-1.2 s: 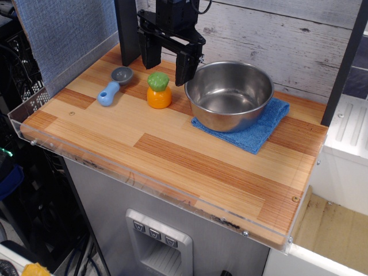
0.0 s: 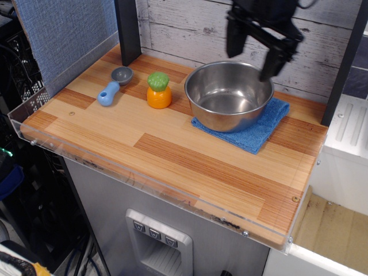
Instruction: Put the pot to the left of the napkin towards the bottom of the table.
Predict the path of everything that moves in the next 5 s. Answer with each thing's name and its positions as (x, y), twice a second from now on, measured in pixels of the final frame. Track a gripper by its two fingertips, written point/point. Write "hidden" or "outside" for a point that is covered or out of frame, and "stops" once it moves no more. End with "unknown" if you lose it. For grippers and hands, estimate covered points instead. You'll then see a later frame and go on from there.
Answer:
stainless steel pot: (229, 95) (229, 95) (230, 96) (231, 95) (233, 91) (162, 95) (89, 114) (99, 109) (112, 109) (115, 114) (116, 116)
black robot gripper: (233, 55)/(266, 79) (247, 95)/(279, 118) (248, 112)/(272, 130) (253, 117)/(262, 125) (255, 107)/(262, 113) (186, 114)/(193, 119) (113, 133)/(120, 138) (123, 125)/(130, 130) (135, 124)/(142, 129) (139, 133)/(146, 138) (135, 119)/(155, 132)

